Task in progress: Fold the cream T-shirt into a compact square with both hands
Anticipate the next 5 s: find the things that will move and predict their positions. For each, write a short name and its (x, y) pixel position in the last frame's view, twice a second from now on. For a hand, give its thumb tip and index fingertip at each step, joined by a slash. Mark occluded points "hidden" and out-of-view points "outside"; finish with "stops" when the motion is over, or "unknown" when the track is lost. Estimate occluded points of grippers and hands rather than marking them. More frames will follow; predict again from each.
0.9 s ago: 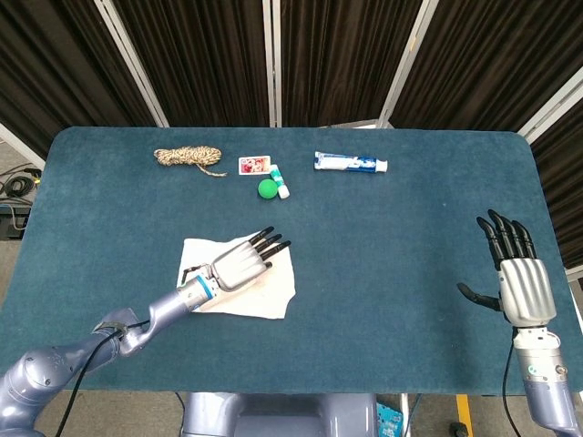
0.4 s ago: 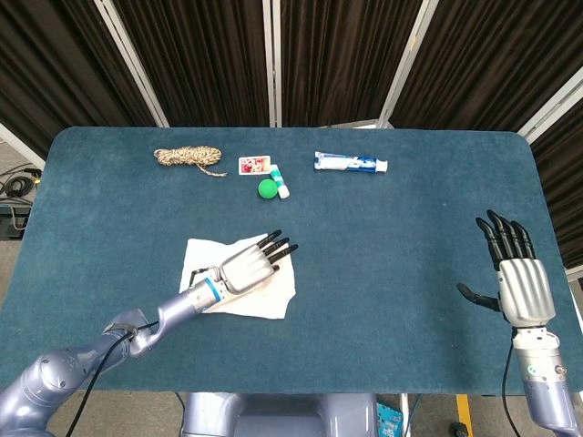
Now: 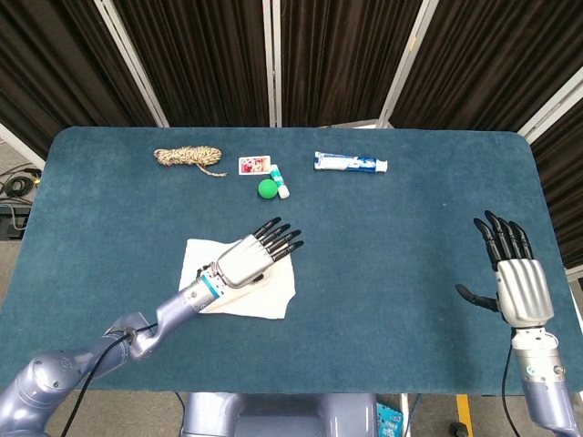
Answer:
left robot hand: (262, 276)/(302, 243) (248, 262)/(273, 227) (231, 259)/(242, 235) (232, 262)/(240, 246) (236, 264)/(241, 254) (238, 264)/(241, 259) (239, 271)/(243, 267) (246, 288)/(250, 286) (254, 305)/(262, 296) (257, 312)/(274, 284) (255, 307)/(281, 251)

